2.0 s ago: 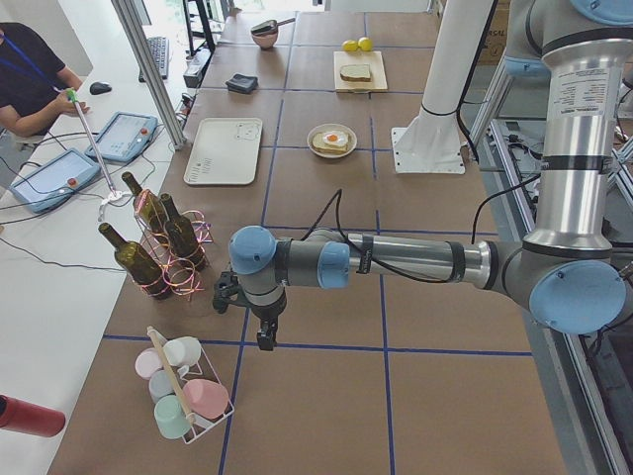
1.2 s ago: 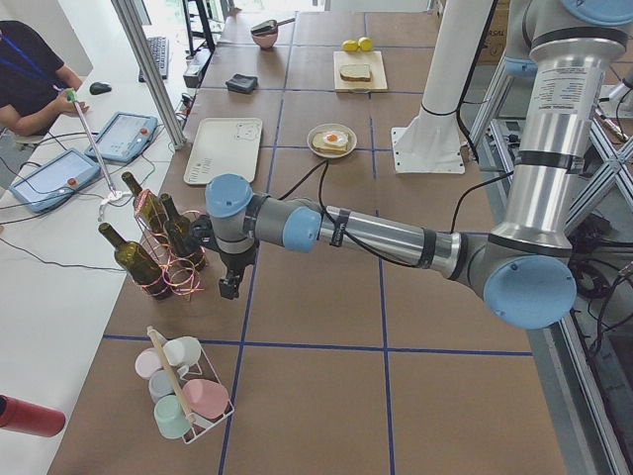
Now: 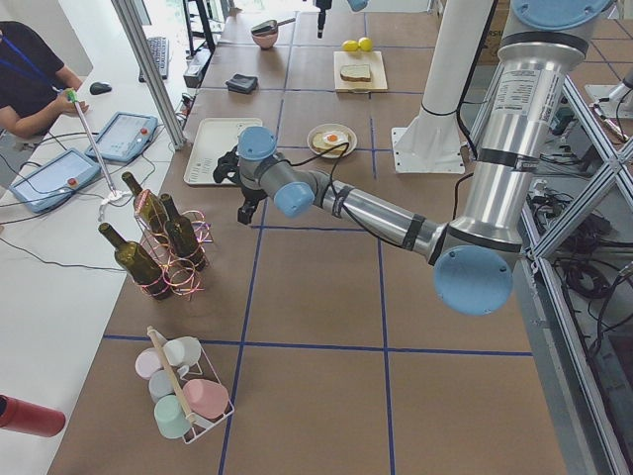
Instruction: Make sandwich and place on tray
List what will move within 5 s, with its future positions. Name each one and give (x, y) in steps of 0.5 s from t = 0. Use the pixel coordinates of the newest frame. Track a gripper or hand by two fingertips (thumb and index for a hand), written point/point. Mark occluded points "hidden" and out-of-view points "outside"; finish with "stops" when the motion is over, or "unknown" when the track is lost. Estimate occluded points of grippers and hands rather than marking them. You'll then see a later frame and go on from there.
plain bread slice: (355, 72) (355, 72) (355, 72) (355, 72) (355, 72) (355, 72) (355, 72) (355, 74) (352, 74) (348, 73) (340, 81)
hand on the left: (73, 92)/(78, 100) (73, 92)/(78, 100) (73, 92)/(78, 100) (73, 92)/(78, 100) (73, 92)/(78, 100) (73, 92)/(78, 100) (73, 92)/(78, 100) (72, 93)/(77, 101) (78, 92)/(84, 99) (95, 85)/(104, 91) (101, 82)/(111, 88)
robot's left gripper: (250, 219)/(264, 195) (274, 189)/(281, 165) (281, 179)/(288, 156) (282, 179)/(288, 155) (282, 178)/(288, 154) (282, 178)/(288, 154) (282, 178)/(288, 154) (282, 175)/(288, 151) (286, 171)/(292, 147) (292, 165)/(297, 142) (300, 159)/(305, 137)
robot's right gripper: (323, 43)/(323, 38) (340, 50)/(341, 45) (348, 67)/(348, 60) (353, 72)/(353, 65) (355, 73)/(356, 66) (356, 74)/(356, 69) (356, 73)/(356, 72) (356, 73)/(356, 72) (354, 71)/(354, 71) (351, 69)/(351, 69) (344, 71)/(344, 71)

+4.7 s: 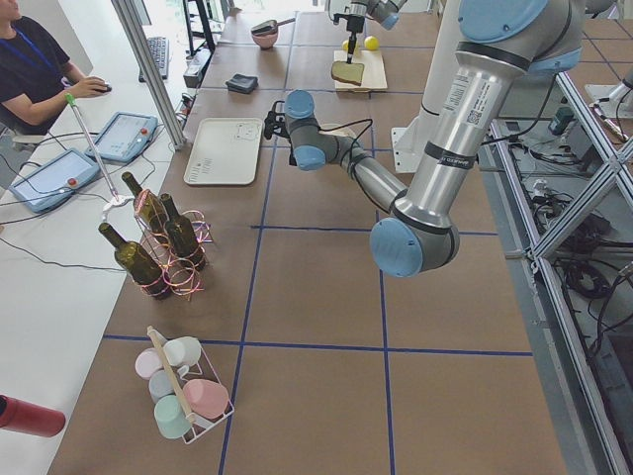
plain bread slice: (347, 72) (336, 86) (325, 99) (327, 117) (333, 134) stops
robot's left gripper: (294, 163)/(300, 140) (303, 158)/(308, 135) (307, 158)/(311, 135) (307, 159)/(311, 136) (307, 159)/(311, 136) (307, 160)/(311, 137) (308, 158)/(312, 136) (316, 157)/(318, 145) (320, 159)/(322, 148) (325, 162)/(327, 152) (326, 162)/(327, 154)
robot's right gripper: (350, 69)/(350, 69) (341, 74)/(341, 74) (326, 90)/(326, 90) (327, 113)/(327, 113) (333, 129)/(333, 129) (331, 130)/(332, 130) (323, 124)/(325, 123) (315, 107)/(319, 107) (311, 94)/(315, 96) (310, 90)/(314, 93) (310, 88)/(314, 91)

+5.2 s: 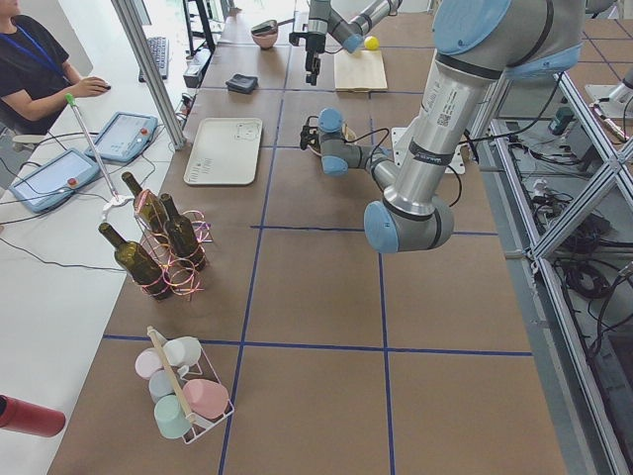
plain bread slice: (331, 134) (331, 132) (316, 130) (290, 126) (264, 122) (244, 128) (227, 139) (215, 147) stops
round white plate: (331, 141) (331, 138) (318, 135) (292, 131) (267, 126) (247, 131) (230, 142) (220, 149) stops
bread slice with fried egg: (331, 142) (331, 139) (318, 136) (292, 132) (267, 127) (247, 132) (230, 143) (220, 150) (223, 150) stops
robot's left gripper: (327, 162)/(328, 154) (328, 159)/(328, 157) (324, 153)/(324, 152) (311, 143)/(311, 142) (280, 138)/(280, 137) (251, 146)/(251, 145) (235, 158)/(234, 157) (236, 163)/(235, 162) (241, 165)/(236, 157) (239, 161)/(234, 149) (246, 153)/(241, 140)
robot's right gripper: (310, 87)/(314, 90) (309, 86)/(314, 88) (310, 80)/(315, 83) (311, 66)/(317, 70) (311, 61)/(317, 65) (310, 61)/(315, 64) (309, 60)/(315, 64) stops

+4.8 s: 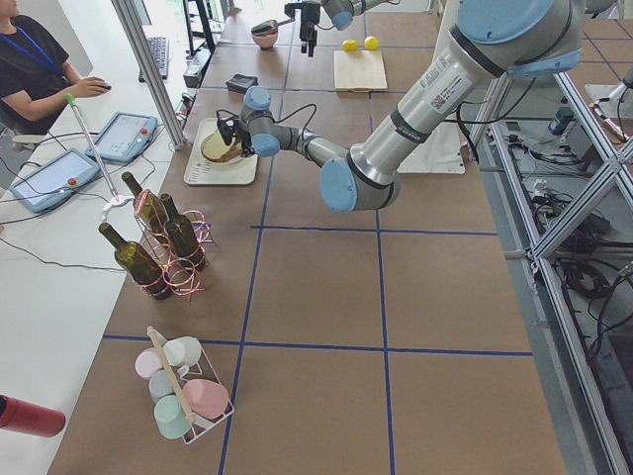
reacher tool with green handle: (95, 153) (95, 153) (95, 153) (95, 153) (95, 153) (95, 153) (95, 153) (95, 153) (82, 119) (64, 71) (101, 76)
hand on the left: (102, 82)/(111, 87) (102, 82)/(111, 87) (102, 82)/(111, 87) (102, 82)/(111, 87) (102, 82)/(111, 87) (101, 83)/(110, 88) (92, 85)/(99, 92) (74, 88)/(76, 100) (67, 92)/(69, 103) (64, 96)/(68, 104) (59, 99)/(66, 105)
robot's left gripper: (243, 157)/(238, 144) (252, 154)/(246, 138) (256, 166)/(254, 145) (233, 208)/(242, 188) (210, 251)/(229, 232) (226, 302)/(246, 276) (273, 346)/(288, 314) (285, 347)/(297, 313) (285, 348)/(297, 314) (280, 349)/(291, 314) (279, 349)/(291, 314)
robot's right gripper: (306, 58)/(312, 62) (303, 51)/(310, 56) (301, 45)/(307, 48) (309, 48)/(311, 46) (317, 37)/(316, 31) (322, 17)/(319, 9) (326, 9)/(324, 2) stops

